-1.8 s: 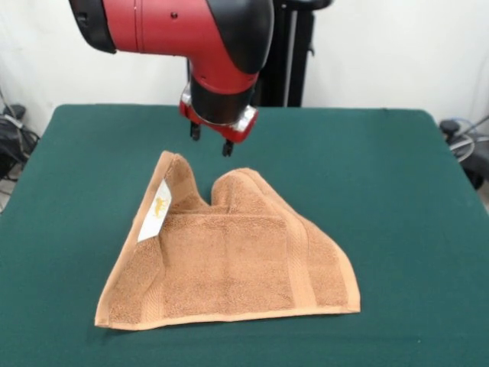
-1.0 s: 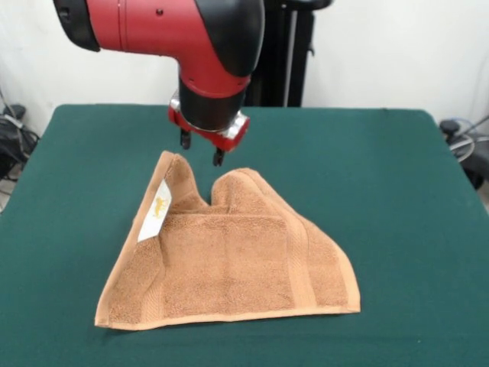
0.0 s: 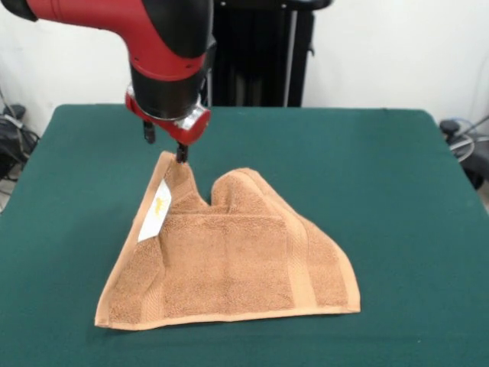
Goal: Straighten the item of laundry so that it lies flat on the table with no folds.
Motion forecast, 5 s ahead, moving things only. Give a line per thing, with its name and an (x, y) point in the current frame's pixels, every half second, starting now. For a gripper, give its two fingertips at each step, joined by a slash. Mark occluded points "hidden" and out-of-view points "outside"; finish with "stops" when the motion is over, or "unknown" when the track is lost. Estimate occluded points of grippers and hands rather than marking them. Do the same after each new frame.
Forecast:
tan towel: (223, 254) (223, 254) (223, 254) (223, 254) (223, 254) (223, 254) (223, 253) (225, 241) (225, 227) (224, 224) (225, 222)
gripper: (176, 158)/(153, 145) (176, 161)/(153, 148) (185, 176)/(161, 164) (188, 184)/(164, 173) (186, 186)/(162, 174) (174, 181)/(174, 181) (174, 181)/(174, 181) (183, 162)/(183, 162) (184, 137)/(184, 137) (175, 146)/(175, 146) (176, 149)/(176, 149)

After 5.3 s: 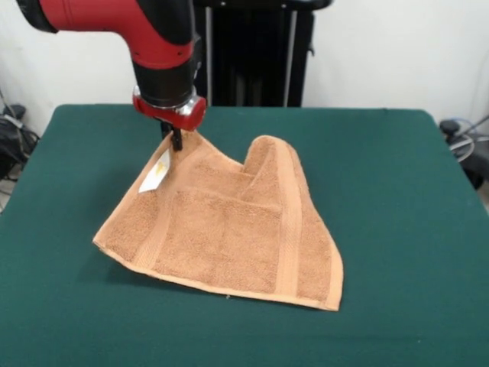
tan towel: (225, 220) (219, 211) (210, 201) (200, 193) (196, 190) stops
gripper: (175, 148)/(175, 148) (171, 138)/(171, 138) (161, 132)/(161, 132) (149, 130)/(149, 130) (146, 133)/(146, 133) (150, 137)/(150, 137) (149, 138)/(149, 138) (159, 142)/(137, 139) (160, 144)/(138, 141) (152, 142)/(130, 139) (145, 140)/(122, 135)

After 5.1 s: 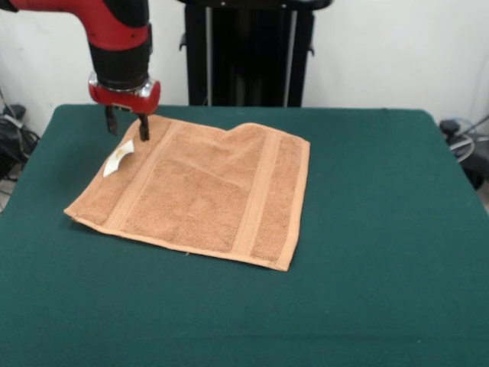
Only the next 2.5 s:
gripper: (144, 138)/(121, 134) (146, 129)/(123, 124) (144, 120)/(120, 114) (133, 118)/(108, 111) (130, 119)/(105, 111) (130, 117)/(104, 109)

